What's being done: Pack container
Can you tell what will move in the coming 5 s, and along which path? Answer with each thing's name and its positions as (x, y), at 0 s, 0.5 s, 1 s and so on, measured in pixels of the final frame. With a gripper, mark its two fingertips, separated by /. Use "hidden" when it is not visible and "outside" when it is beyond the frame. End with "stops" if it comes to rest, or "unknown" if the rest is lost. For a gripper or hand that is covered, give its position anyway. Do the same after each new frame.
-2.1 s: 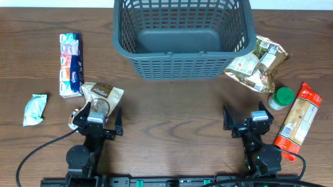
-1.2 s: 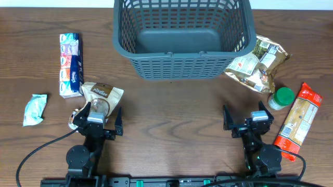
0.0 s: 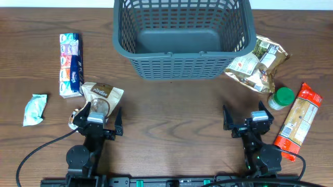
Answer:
grey plastic basket: (184, 37) (184, 37) (184, 37) (184, 37) (184, 37) (184, 37) (184, 37) (184, 37) (184, 37) (181, 37) (175, 38)
robot's left gripper: (92, 103)/(120, 108) (92, 104)/(120, 108) (86, 108)/(114, 109) (78, 97)/(109, 97) (73, 99)/(105, 97) (73, 104)/(104, 102) stops
robot's right gripper: (227, 106)/(255, 102) (226, 105)/(251, 104) (231, 98)/(255, 98) (256, 81)/(288, 87) (277, 40)/(307, 46) (293, 8)/(293, 8) (276, 15)/(276, 15) (261, 16)/(261, 16) (253, 9)/(253, 9) (248, 8)/(248, 8) (240, 9)/(240, 9)

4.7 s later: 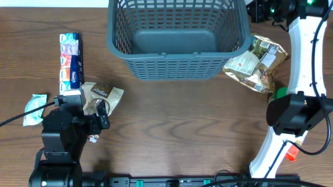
grey plastic basket: (178, 37) (173, 38) stops
gold foil bag: (255, 63) (255, 63) (255, 63) (255, 63) (255, 63) (255, 62) (255, 61) (258, 59) (271, 43) (271, 14) (216, 31)
robot's right gripper: (246, 8)/(246, 8) (239, 9)/(239, 9) (245, 13)/(272, 15) (326, 25)/outside (282, 50)/(298, 68) (256, 58)/(271, 72) (258, 66)/(264, 71) (262, 66)/(262, 66) (293, 45)/(293, 45) outside outside

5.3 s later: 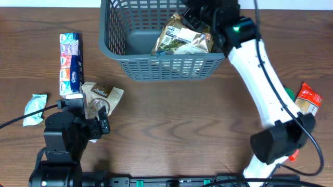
green-lidded jar: (281, 99) hidden (281, 99) (281, 99) (281, 99) (281, 99) (281, 99) (282, 98) (281, 79) (265, 25) (215, 9)
robot's right gripper: (183, 0)/(183, 0) outside (295, 42)/(319, 63) (302, 71)/(321, 95) (281, 88)/(297, 109) (276, 91)/(291, 112) (278, 93)/(289, 107) (279, 94)/(286, 103) (274, 83)/(283, 91) (266, 13)/(281, 16) (209, 1)/outside

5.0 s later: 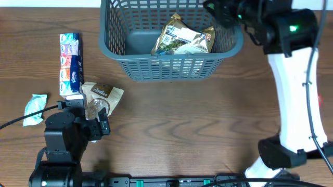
green-lidded jar: (215, 9) hidden hidden (200, 48) stops
red-ended spaghetti packet: (297, 122) (297, 122) (297, 122) (297, 122) (297, 122) (297, 122) (297, 122) (298, 121) (292, 116) (282, 90) (279, 27)
robot's right gripper: (209, 1)/outside (194, 36)/(204, 31) (191, 50)/(206, 42) (214, 4)/outside (321, 30)/outside (332, 89)/outside (311, 113)/(331, 135) (290, 115)/(307, 135) (298, 117)/(303, 123) (276, 92)/(277, 92) (286, 9)/(287, 9)

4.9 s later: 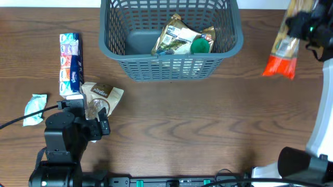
green-lidded jar: (200, 48) (200, 48) (200, 48) hidden hidden (197, 56) stops
red-ended spaghetti packet: (290, 29) (233, 18) (187, 26) (163, 44) (162, 62) stops
robot's left gripper: (73, 112)/(104, 110) (73, 112)/(104, 110) (73, 112)/(104, 110) (73, 112)/(104, 110) (73, 112)/(104, 110) (73, 112)/(104, 110) (48, 90)/(83, 81) (17, 52)/(49, 40) (42, 60)/(70, 56) (55, 69)/(79, 67) (62, 69)/(78, 68)
robot's right gripper: (294, 16)/(295, 16) (222, 4)/(223, 3) (168, 14)/(169, 14) (162, 42)/(163, 41) (156, 52)/(164, 26) (160, 7)/outside outside/(300, 4) (275, 20)/(303, 30) stops

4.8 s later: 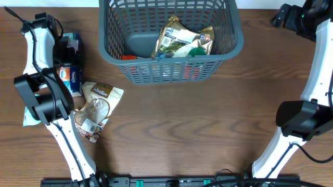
blue Kleenex tissue multipack: (71, 65) (70, 67) (61, 53) (48, 30) (157, 5) (156, 14) (155, 23) (155, 30) stops
robot's left gripper: (57, 70)/(81, 68) (70, 70)/(71, 70) (61, 59)/(65, 58) (77, 4)/(82, 7) outside (162, 18)/(163, 23) (150, 15)/(153, 28) (145, 2)/(157, 27) (29, 23)/(71, 35) (62, 81)/(90, 88) (80, 102)/(103, 111)
robot's right gripper: (276, 21)/(302, 32) (275, 22)/(302, 32) (275, 24)/(302, 33) (275, 24)/(302, 33) (274, 26)/(302, 34) (272, 28)/(299, 36) (272, 29)/(299, 38) (271, 30)/(299, 38) (272, 29)/(299, 38) (265, 27)/(293, 34) (265, 28)/(292, 34)

